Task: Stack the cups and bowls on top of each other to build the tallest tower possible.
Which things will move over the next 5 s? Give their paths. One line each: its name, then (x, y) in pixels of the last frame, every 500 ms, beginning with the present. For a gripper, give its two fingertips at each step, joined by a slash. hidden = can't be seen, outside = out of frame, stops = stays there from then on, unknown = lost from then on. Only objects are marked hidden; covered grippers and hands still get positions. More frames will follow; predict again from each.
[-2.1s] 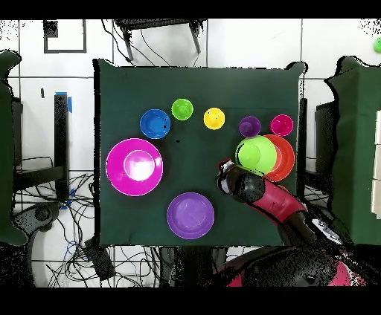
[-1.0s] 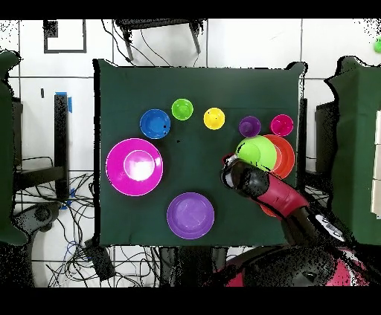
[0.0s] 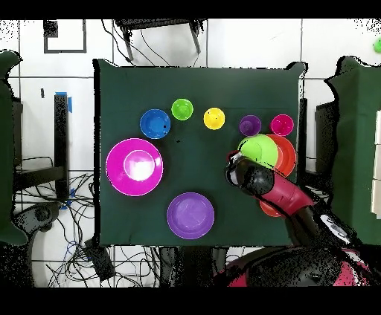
light green bowl: (258, 155) (260, 153) (263, 150) (263, 150) (263, 149) stops
robot gripper: (235, 156)/(248, 165) (238, 155)/(251, 164) (240, 153)/(254, 162) (240, 153)/(254, 162) (243, 152)/(256, 161) (248, 149)/(261, 158) (249, 149)/(262, 158) (249, 149)/(262, 158) (250, 148)/(263, 158) (246, 146)/(259, 156) (231, 140)/(244, 149)

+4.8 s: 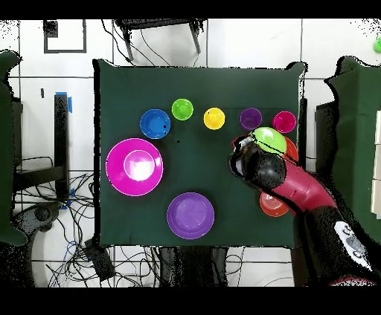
robot gripper: (239, 144)/(252, 153) (220, 133)/(233, 143) (207, 124)/(221, 133) (193, 120)/(207, 128) (177, 124)/(192, 131) (173, 127)/(188, 133) (167, 129)/(183, 134) (159, 129)/(175, 134) (157, 138)/(173, 142) (155, 150)/(171, 153) (156, 160)/(172, 162)

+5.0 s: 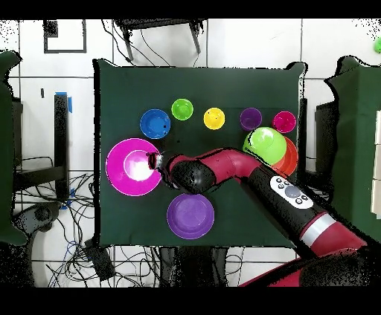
robot gripper: (156, 160)/(172, 162) (161, 163)/(177, 165) (164, 165)/(180, 167) (163, 164)/(179, 166) (164, 160)/(180, 163) (166, 156)/(182, 159) (166, 155)/(182, 158) (163, 157)/(179, 160) (160, 159)/(176, 162) stops

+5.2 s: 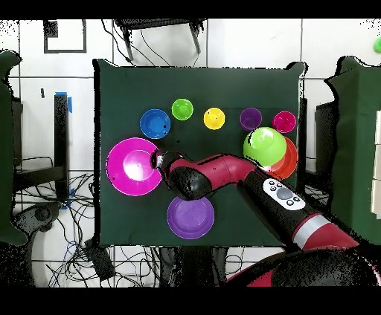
robot gripper: (157, 160)/(173, 162) (157, 160)/(173, 162) (158, 161)/(173, 164) (156, 165)/(171, 167) (152, 169)/(167, 171) (152, 169)/(168, 171) (155, 168)/(170, 170) (159, 165)/(173, 168) (160, 166)/(164, 167) stops

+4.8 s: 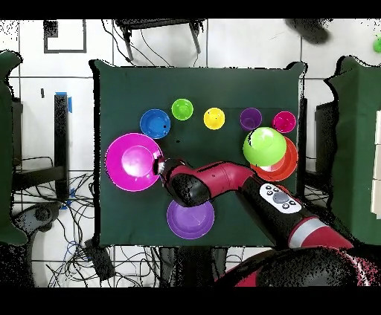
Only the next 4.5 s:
large magenta bowl: (134, 162) (134, 160) (145, 156) (158, 153) (189, 159) (208, 165) (217, 162) (230, 159) (240, 158) (239, 165)
small round green object: (379, 45) (368, 31) hidden hidden hidden hidden hidden hidden hidden hidden
robot gripper: (160, 166)/(164, 167) (156, 165)/(161, 166) (164, 162)/(169, 163) (176, 159)/(180, 160) (194, 165)/(199, 166) (210, 171)/(214, 172) (219, 168)/(224, 170) (231, 166)/(236, 168) (239, 169)/(244, 171) (239, 176)/(244, 178)

